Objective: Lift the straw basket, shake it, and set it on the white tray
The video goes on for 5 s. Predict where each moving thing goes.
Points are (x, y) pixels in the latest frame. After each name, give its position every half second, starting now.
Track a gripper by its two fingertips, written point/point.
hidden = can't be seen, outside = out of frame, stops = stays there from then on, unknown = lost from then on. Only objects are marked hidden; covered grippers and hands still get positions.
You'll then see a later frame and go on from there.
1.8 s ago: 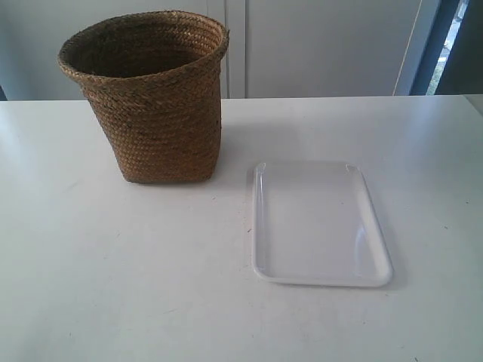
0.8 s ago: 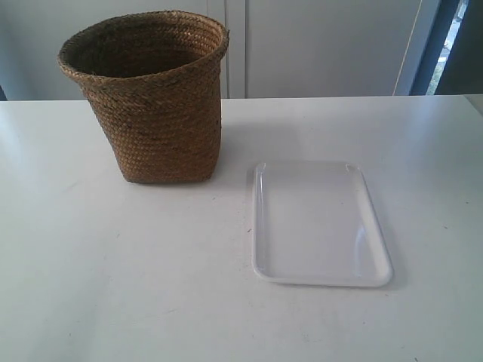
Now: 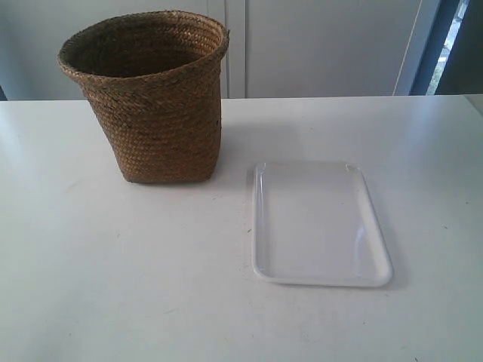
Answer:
robot's left gripper: outside outside outside outside outside (2, 20)/(34, 7) (48, 55)/(86, 40) (50, 60)/(89, 45) (51, 62)/(90, 48) (62, 69)/(99, 54) (76, 80)/(110, 63)
robot's right gripper: outside outside outside outside (305, 37)/(305, 37) (285, 52)/(312, 54) (250, 48)/(290, 61) (200, 39)/(243, 49) (199, 37)/(240, 52) (206, 51)/(245, 66) (198, 50)/(225, 62)

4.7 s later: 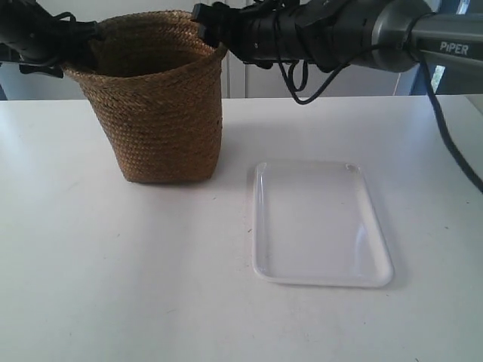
straw basket: (151, 94) (152, 92) (153, 90) (167, 83) (180, 77) (180, 95) (175, 125) (174, 141) (183, 121) (187, 119) (186, 113)
large red cylinder: hidden hidden hidden hidden hidden hidden hidden (218, 213) (225, 191) stops
medium red cylinder: hidden hidden hidden hidden hidden hidden hidden (184, 213) (192, 187) (193, 185) (192, 178)
medium red cylinder: hidden hidden hidden hidden (180, 118) (180, 134) (181, 161) (184, 172) (186, 146) (190, 145) (192, 137)
medium red cylinder: hidden hidden hidden hidden (228, 126) (229, 142) (232, 169) (236, 179) (240, 154) (243, 155) (245, 150)
thin red cylinder: hidden hidden hidden hidden hidden hidden hidden (246, 215) (252, 189) (252, 191) (251, 187)
thin red cylinder: hidden hidden hidden hidden (204, 124) (205, 139) (206, 165) (209, 175) (211, 152) (216, 154) (217, 149)
robot's left gripper: (67, 73)/(103, 58) (83, 84)/(112, 68) (94, 76)/(105, 70) (106, 44)/(121, 41) (82, 39)/(97, 33) (79, 87)/(95, 83) (55, 132)/(72, 131) (65, 136)/(81, 132) (73, 129)/(90, 126) (89, 120)/(104, 117) (78, 108)/(91, 103)
robot's right gripper: (201, 36)/(238, 53) (204, 57)/(211, 61) (206, 65)/(213, 67) (242, 62)/(249, 63) (283, 63)/(291, 65) (277, 135)/(285, 136) (267, 177)/(276, 177) (311, 167)/(321, 164) (309, 141)/(319, 139) (305, 157)/(315, 155) (302, 160)/(312, 157)

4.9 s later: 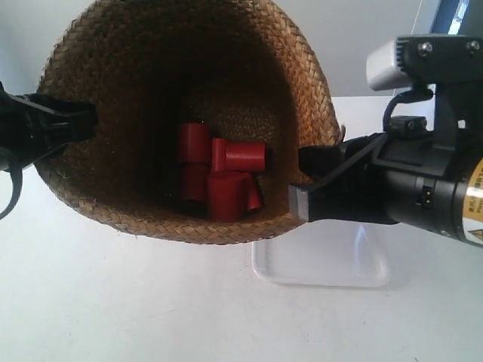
straw basket: (190, 117) (171, 95) (180, 134) (172, 133) (163, 131) (155, 130) (172, 135) (171, 114) (174, 126) (156, 137) (143, 136)
large red cylinder: (227, 196) (219, 166) (204, 192) (209, 196) (215, 199) (220, 203) (211, 180) (209, 179) (193, 187) (183, 205) (181, 218)
medium red cylinder: (195, 183) (182, 158) (161, 209) (159, 199) (158, 189) (156, 179) (162, 169) (168, 161) (171, 157) (166, 187) (153, 202)
medium red cylinder: (194, 143) (183, 110) (191, 161) (197, 160) (203, 160) (208, 159) (218, 139) (226, 131) (225, 133) (202, 169) (189, 184)
medium red cylinder: (245, 156) (244, 124) (237, 167) (218, 182) (200, 198) (181, 213) hidden (235, 169) (228, 172) (231, 185) hidden
thin red cylinder: (252, 192) (248, 164) (237, 198) (242, 194) (247, 191) (251, 187) (259, 151) (264, 138) (254, 165) (246, 160) (241, 168)
thin red cylinder: (219, 155) (212, 121) hidden hidden hidden hidden (256, 163) hidden (257, 135) (223, 153) (189, 156)
robot's left gripper: (78, 108)/(91, 103) (51, 80)/(66, 78) (83, 117)/(98, 117) (78, 102)/(93, 102) (68, 116)/(83, 116) (26, 96)/(42, 96) (77, 111)/(92, 112) (87, 133)/(103, 137) (59, 80)/(77, 84) (69, 100)/(85, 102) (53, 107)/(69, 109)
robot's right gripper: (302, 157)/(312, 155) (291, 138)/(301, 135) (280, 162)/(290, 161) (289, 141)/(299, 140) (288, 162)/(298, 160) (278, 148)/(288, 146) (271, 159)/(281, 157) (263, 162)/(274, 159) (262, 138)/(273, 135) (272, 137)/(283, 134) (221, 159)/(232, 156)

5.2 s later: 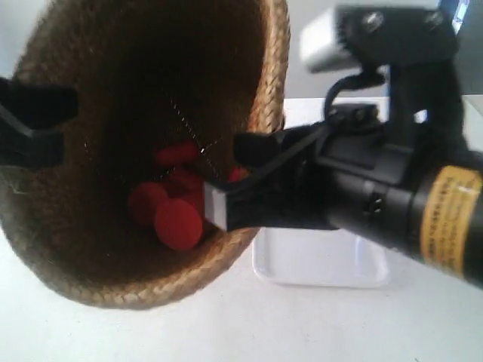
straw basket: (140, 136) (168, 149) (162, 81) (143, 95) (152, 117) (151, 131) (169, 126) (242, 147) (296, 129) (309, 122) (328, 128)
large red cylinder: (180, 222) (205, 228) (219, 164) (194, 180) (198, 181) (216, 200) (221, 194) (273, 232) (299, 223) (299, 212) (323, 215)
medium red cylinder: (148, 203) (185, 209) (164, 158) (150, 166) (155, 169) (160, 200) (172, 192) (224, 228) (252, 220) (254, 211) (287, 204)
medium red cylinder: (186, 185) (211, 183) (212, 130) (182, 141) (185, 142) (197, 158) (205, 159) (255, 197) (276, 191) (271, 184) hidden
medium red cylinder: hidden (239, 196) hidden (229, 166) (233, 158) (241, 175) (253, 175) (310, 221) (336, 217) (332, 205) (339, 203)
thin red cylinder: (238, 176) (234, 170) (257, 136) (225, 147) (189, 126) (153, 160) (158, 160) (226, 197) (250, 192) (245, 186) hidden
robot's left gripper: (69, 101)/(85, 103) (94, 113)/(111, 115) (48, 66)/(65, 68) (89, 136)/(104, 138) (34, 80)/(51, 82) (75, 119)/(90, 121) (60, 118)/(75, 119) (99, 97)/(115, 95) (183, 103)/(198, 100) (205, 112)/(221, 111) (233, 125)/(248, 123)
robot's right gripper: (227, 149)/(238, 147) (232, 162)/(242, 159) (284, 123)/(295, 120) (239, 190)/(248, 187) (247, 111)/(259, 107) (264, 171)/(274, 167) (267, 159)/(277, 155) (335, 164)/(346, 162) (422, 149)/(433, 147) (416, 147)/(426, 146) (432, 132)/(441, 130)

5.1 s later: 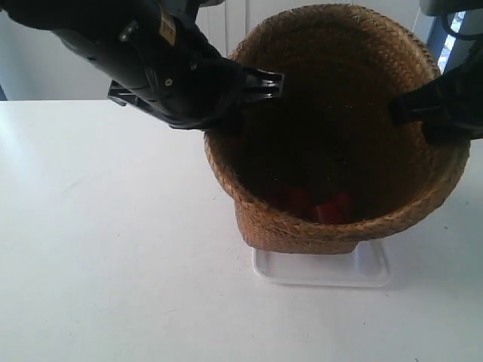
straw basket: (333, 130) (353, 145) (342, 148) (337, 143) (325, 143) stops
large red cylinder: (330, 216) (355, 218) (347, 219) hidden hidden hidden hidden hidden hidden hidden hidden
medium red cylinder: (295, 202) (325, 208) (312, 208) hidden hidden hidden hidden hidden hidden hidden hidden
robot's left gripper: (236, 120)/(252, 118) (259, 134)/(274, 131) (254, 135)/(269, 133) (236, 134)/(287, 127) (218, 111)/(284, 103) (185, 55)/(254, 55) (213, 44)/(217, 44) (199, 81)/(202, 83) (170, 128)/(174, 129) (107, 100)/(110, 100) outside
robot's right gripper: (428, 135)/(437, 133) (443, 141)/(451, 138) (421, 142)/(429, 140) (394, 144)/(448, 129) (409, 101)/(470, 84) (476, 25)/outside outside outside outside stops

